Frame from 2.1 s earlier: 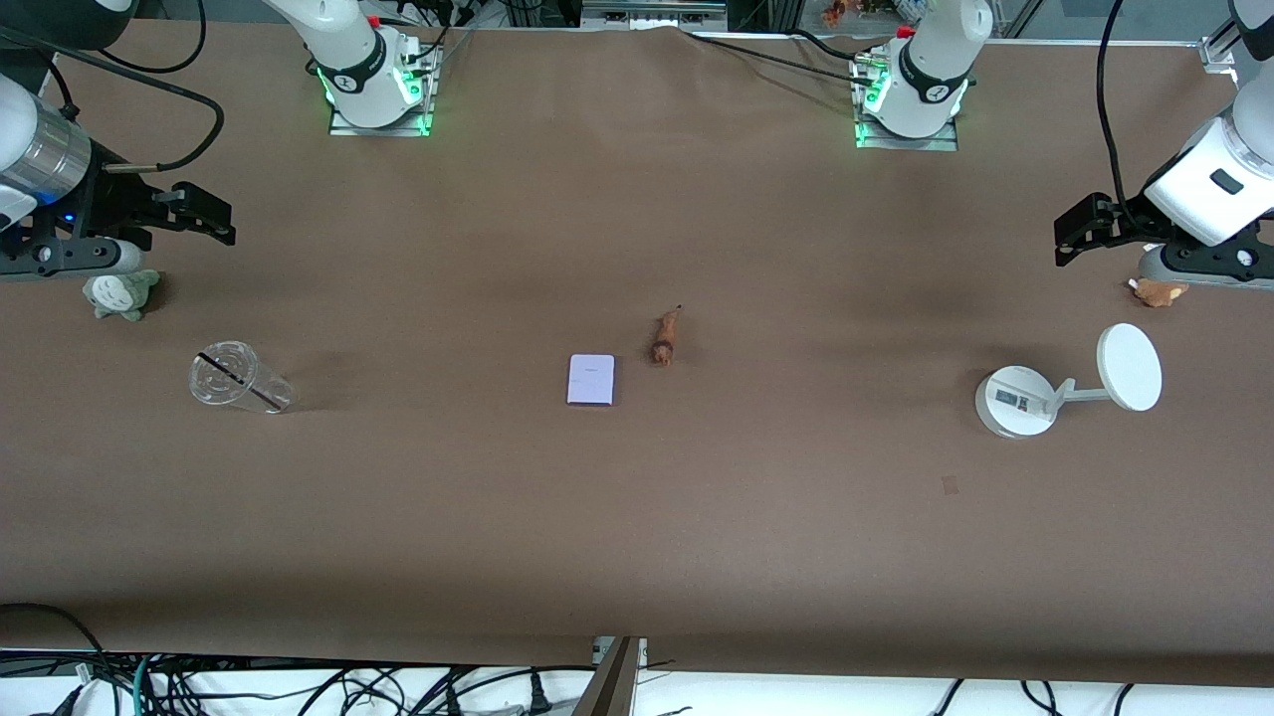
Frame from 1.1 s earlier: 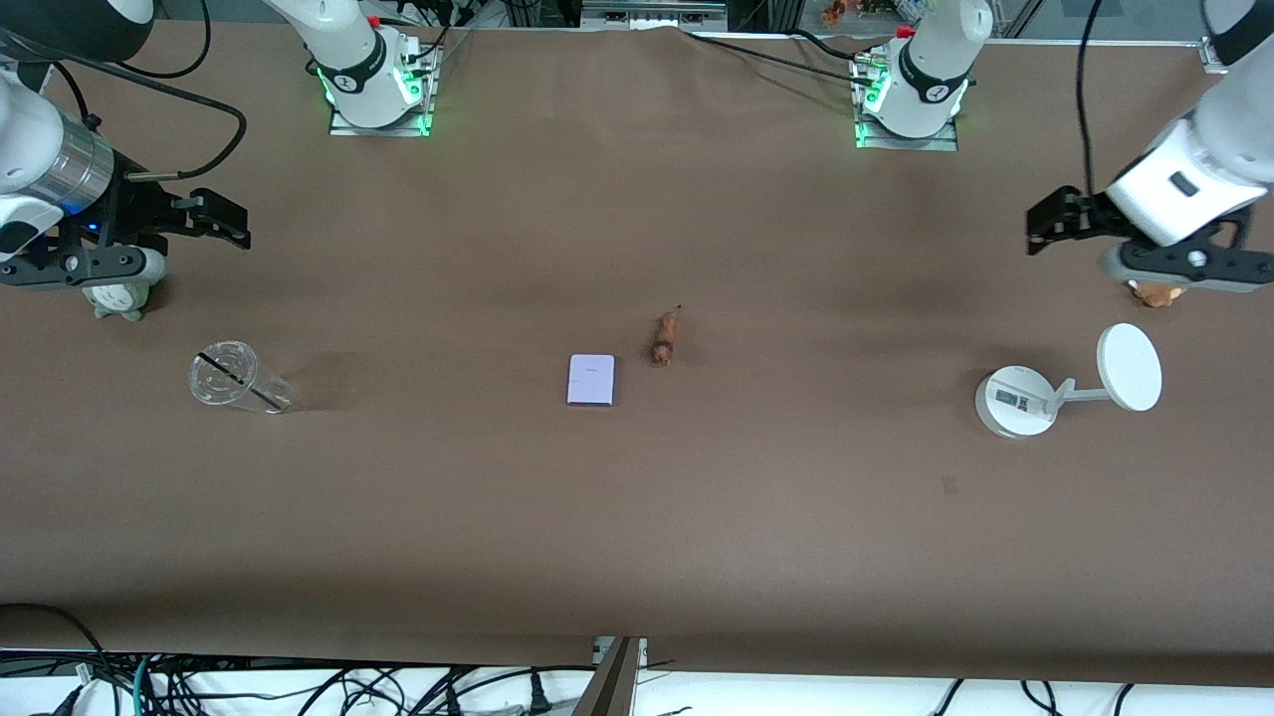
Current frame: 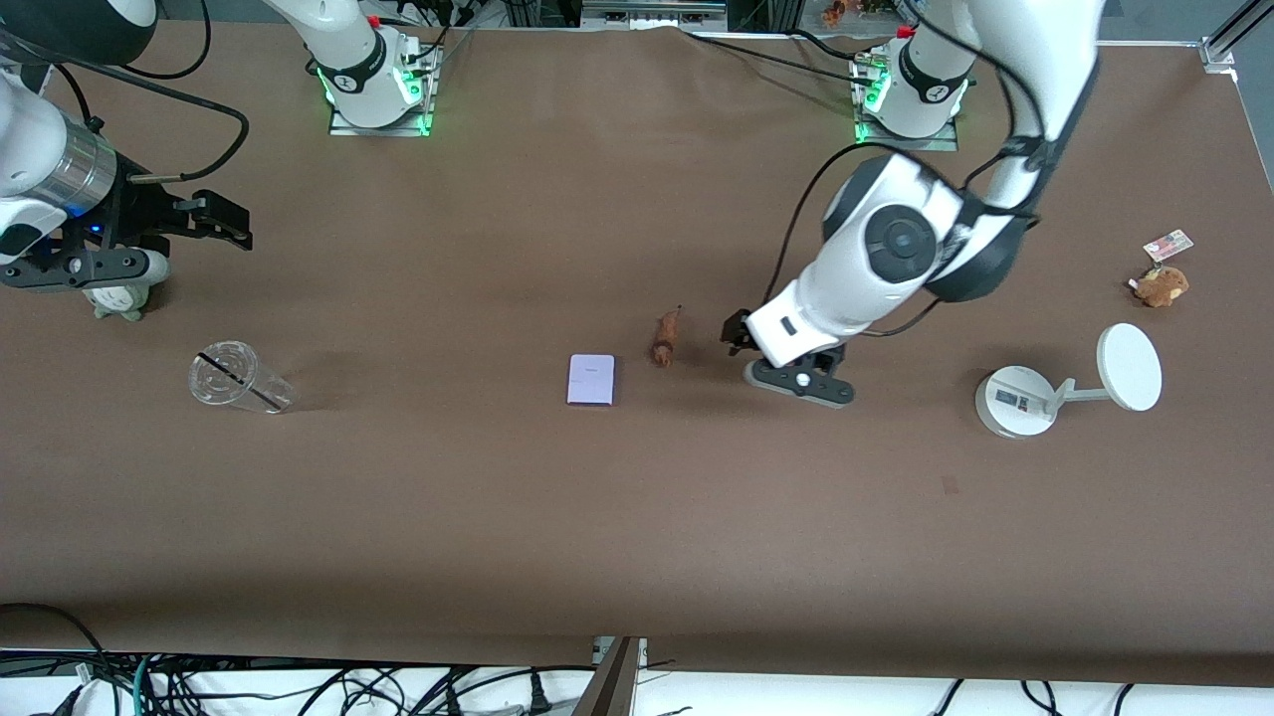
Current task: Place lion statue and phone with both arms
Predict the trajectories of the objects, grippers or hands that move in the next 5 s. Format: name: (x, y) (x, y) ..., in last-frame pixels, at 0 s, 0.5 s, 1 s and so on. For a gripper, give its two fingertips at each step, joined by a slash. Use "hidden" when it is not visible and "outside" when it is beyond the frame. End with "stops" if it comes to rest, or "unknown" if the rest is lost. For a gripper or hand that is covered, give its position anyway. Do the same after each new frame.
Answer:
brown lion statue: (665, 336) (665, 336) (665, 336) (669, 337) (691, 345) (713, 352) hidden hidden (978, 384) (963, 386) (949, 387)
robot's left gripper: (731, 349)/(789, 365) (660, 336)/(714, 345) (647, 333)/(698, 341) (638, 335)/(686, 342) (653, 344)/(673, 347) (693, 356)/(715, 358) (815, 347)/(840, 352) (950, 362)/(975, 367) (953, 390)/(976, 395) (946, 393)/(967, 398) (941, 397)/(962, 400)
robot's right gripper: (171, 250)/(246, 244) (171, 251)/(246, 244) (170, 251)/(246, 244) (170, 251)/(246, 244) (170, 251)/(246, 244) (175, 251)/(250, 243) (260, 265)/(334, 260) (383, 307)/(450, 305) (474, 339)/(534, 339) (527, 362)/(583, 361) (552, 379)/(605, 377)

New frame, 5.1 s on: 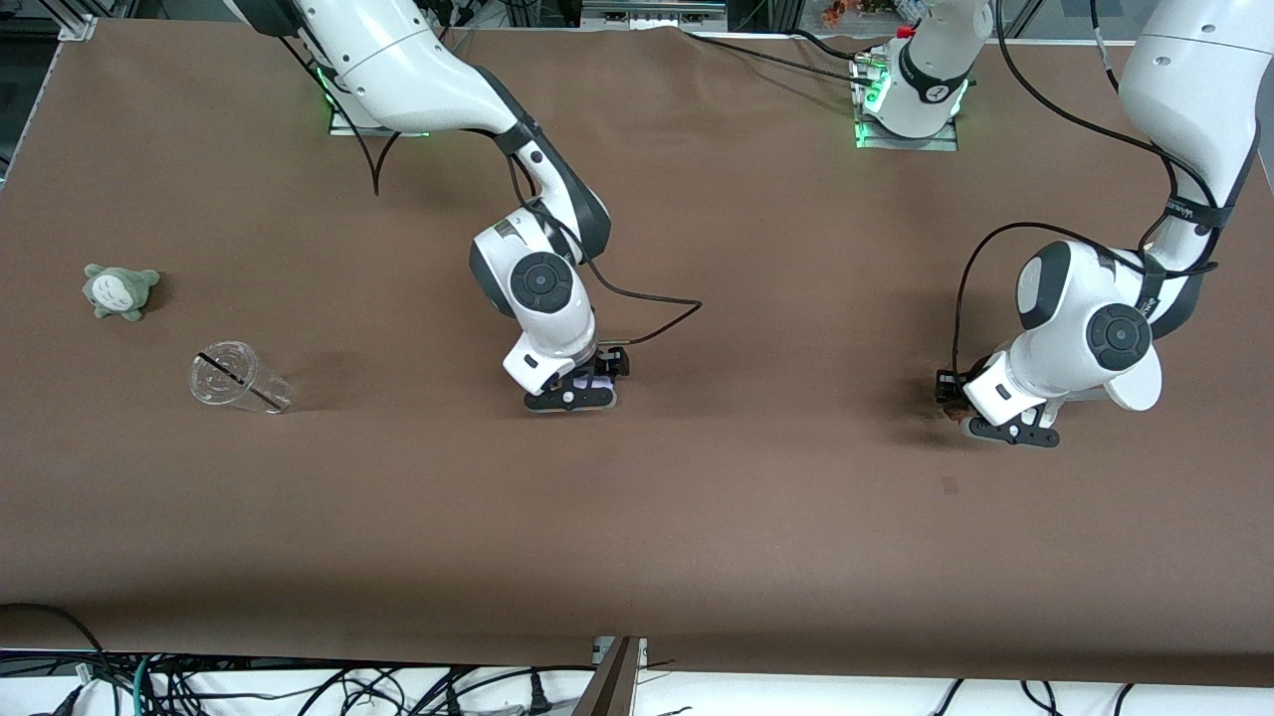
lavender folded phone: (591, 380) (591, 380) (591, 380) (591, 380) (579, 379) (508, 368) (390, 360) (325, 378) (313, 392) (322, 396) (333, 398)
robot's left gripper: (940, 396)/(960, 400) (930, 395)/(950, 398) (917, 391)/(958, 399) (921, 386)/(974, 396) (966, 360)/(1031, 371) (1072, 338)/(1157, 348) (1101, 304)/(1192, 311) (1103, 298)/(1190, 301) (1087, 264)/(1172, 265) stops
robot's right gripper: (557, 380)/(609, 377) (563, 383)/(614, 381) (564, 384)/(614, 382) (569, 387)/(613, 385) (565, 392)/(610, 390) (481, 365)/(534, 364) (355, 360)/(413, 357) (294, 382)/(348, 377) (290, 397)/(338, 392) (298, 407)/(344, 401) (318, 408)/(363, 403)

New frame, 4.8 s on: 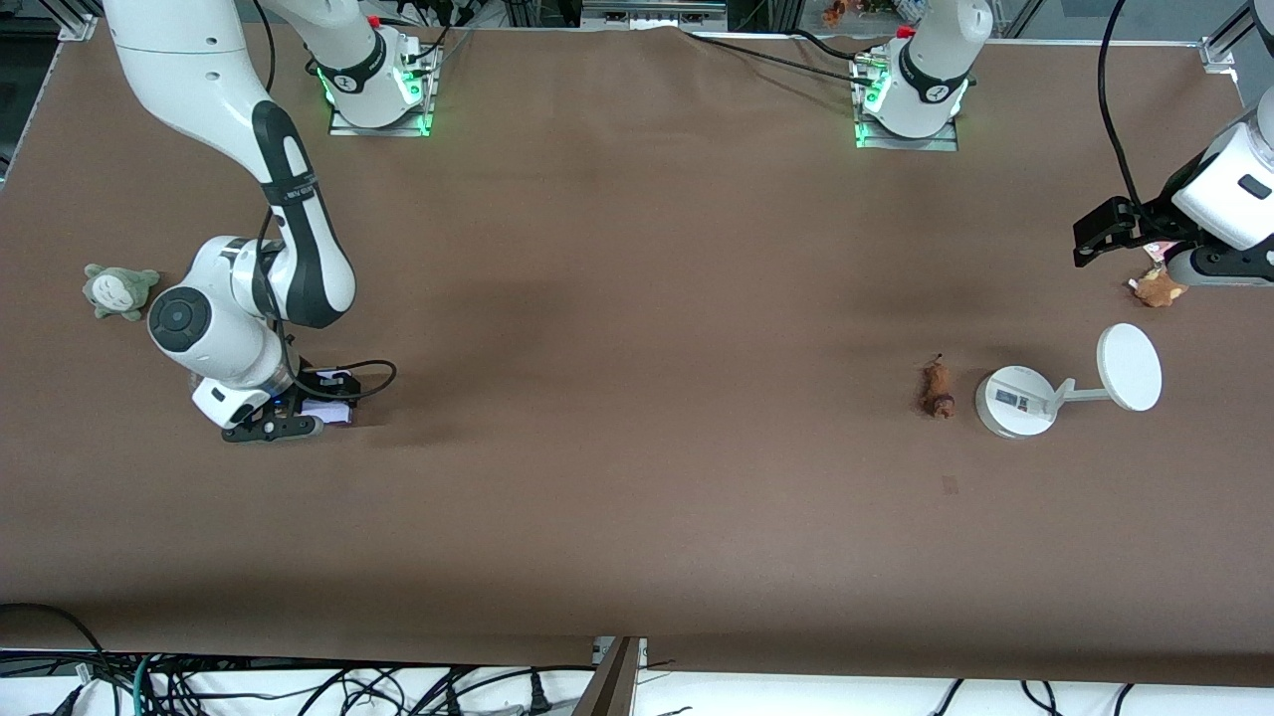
robot's right gripper: (305, 407)/(350, 402) (324, 409)/(368, 404) (326, 409)/(370, 403) (326, 410)/(370, 405) (320, 411)/(372, 404) (289, 369)/(344, 359) (195, 291)/(262, 280) (171, 260)/(249, 250) (192, 260)/(270, 252) (185, 259)/(263, 251) (168, 239)/(246, 234)

